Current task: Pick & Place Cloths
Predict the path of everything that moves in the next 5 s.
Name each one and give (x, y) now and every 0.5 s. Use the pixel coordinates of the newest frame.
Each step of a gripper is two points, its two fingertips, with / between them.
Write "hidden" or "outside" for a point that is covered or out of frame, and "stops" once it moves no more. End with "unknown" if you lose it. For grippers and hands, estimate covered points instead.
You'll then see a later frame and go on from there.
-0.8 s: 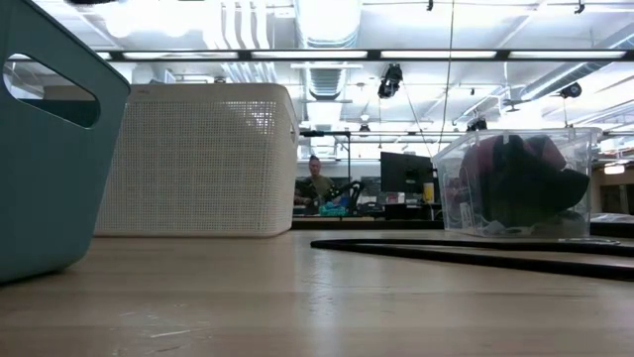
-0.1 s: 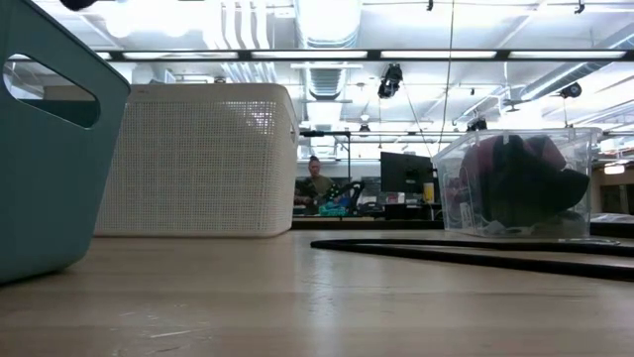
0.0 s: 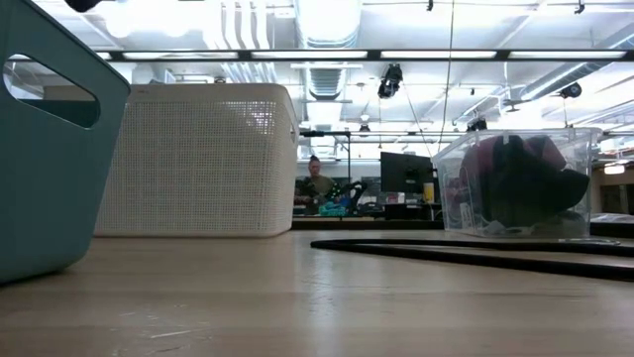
robot's left gripper: outside outside outside (84, 22)/(80, 19) (86, 39)/(82, 36) (95, 43)/(92, 40) (98, 44)/(95, 41) (98, 46)/(95, 43) (93, 39)/(89, 36) stops
robot's right gripper: outside outside outside (399, 15)/(399, 15) (464, 46)/(464, 46) (485, 69)/(485, 69) (529, 53)/(529, 53) (581, 31)/(581, 31) (525, 90)/(525, 90) (518, 92)/(518, 92) (518, 92)/(518, 92)

